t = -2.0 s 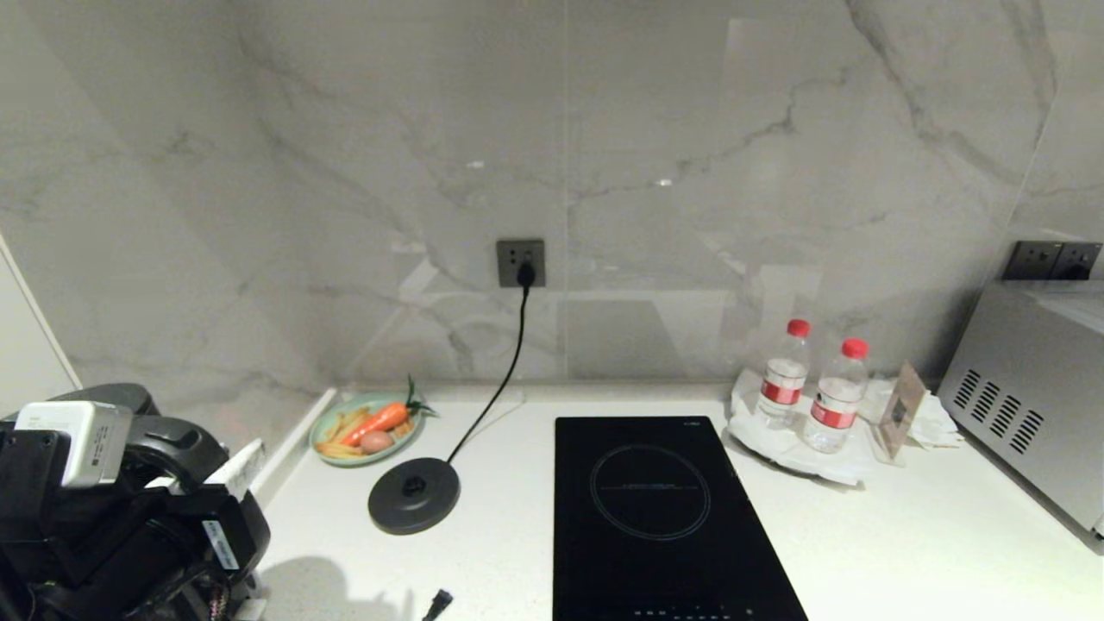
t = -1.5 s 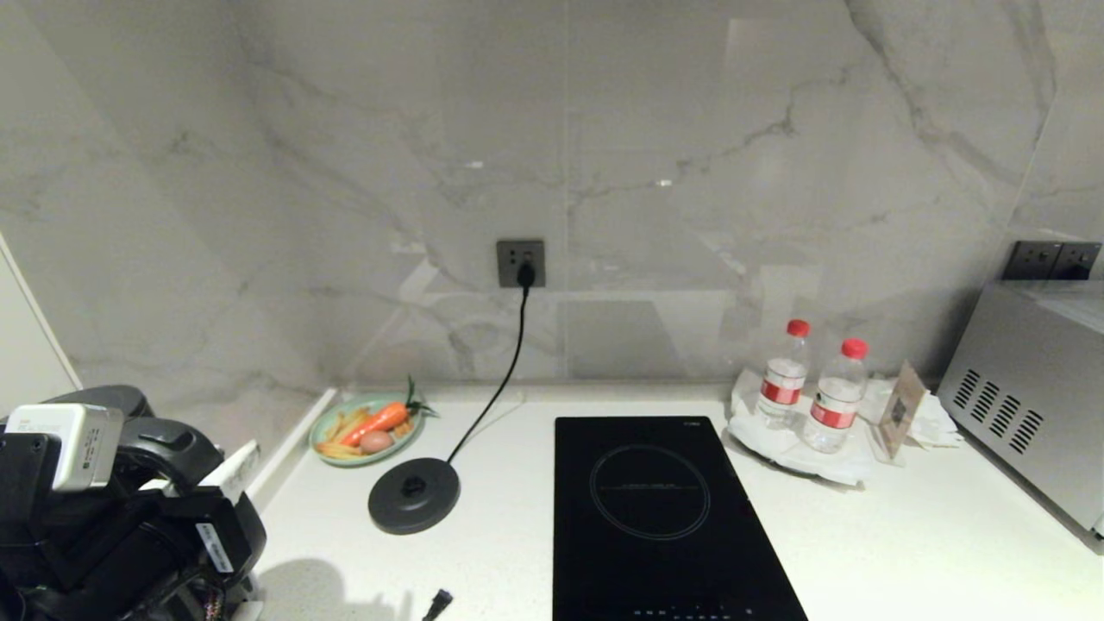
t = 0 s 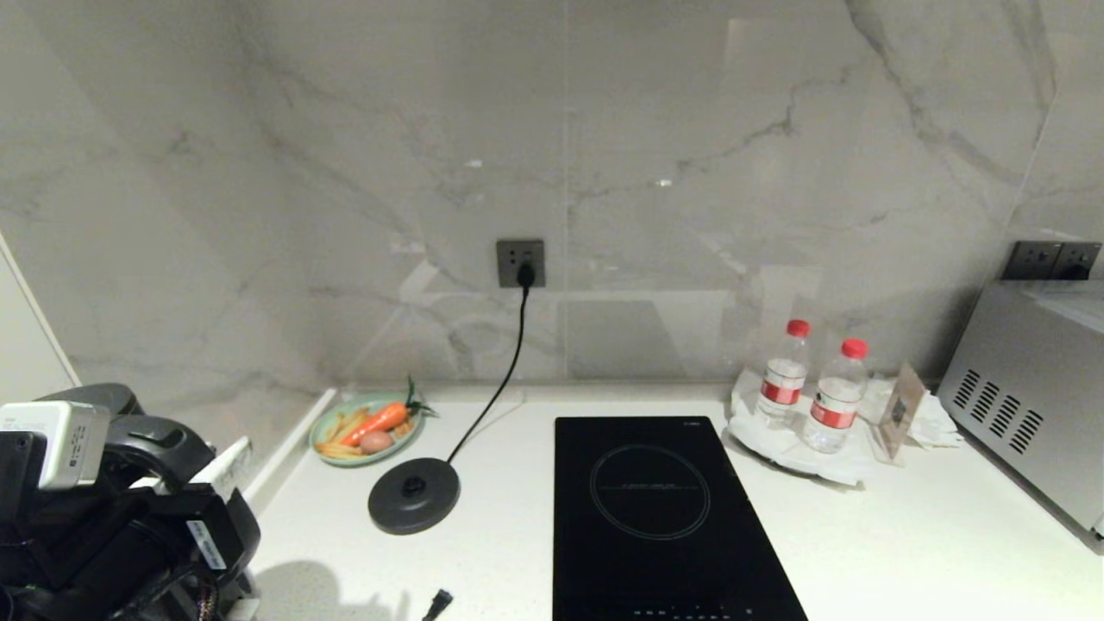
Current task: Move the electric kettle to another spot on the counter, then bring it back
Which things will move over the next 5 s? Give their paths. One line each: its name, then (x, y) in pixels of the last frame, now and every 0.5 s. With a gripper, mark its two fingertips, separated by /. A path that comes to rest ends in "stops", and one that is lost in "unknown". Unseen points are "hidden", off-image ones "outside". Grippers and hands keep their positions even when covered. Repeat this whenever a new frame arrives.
dark electric kettle: (131, 502) (133, 502) (133, 504) (133, 507) (128, 507) (107, 515) (92, 518) (80, 494) (51, 515) (26, 548) (30, 557)
robot's left gripper: (210, 432)/(240, 429) (205, 433)/(236, 431) (205, 433)/(236, 431) (207, 430)/(238, 427) (205, 430)/(235, 428) (127, 415)/(159, 408) (141, 392)/(168, 386) (136, 376)/(161, 371) (94, 412)/(120, 406) (63, 445)/(89, 438) (80, 486)/(104, 479)

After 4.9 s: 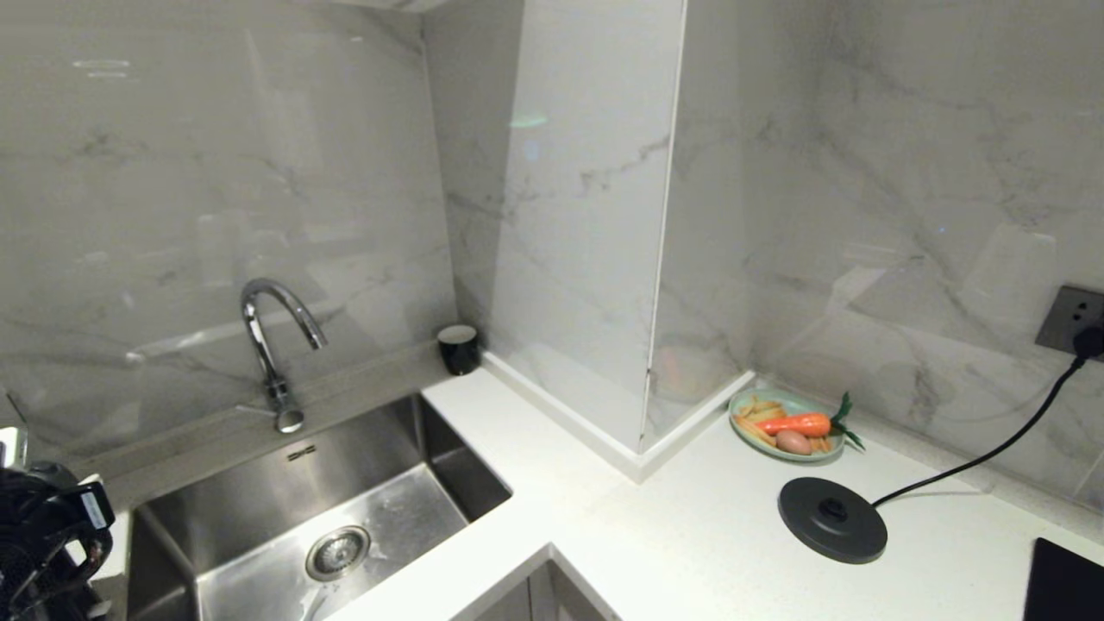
robot's left gripper: (75, 482)/(100, 475) (92, 490)/(114, 484) (84, 486)/(124, 474) (78, 518)/(156, 495) (72, 559)/(168, 528) (52, 526)/(157, 495) (71, 445)/(143, 436) (114, 432)/(117, 432) outside outside outside

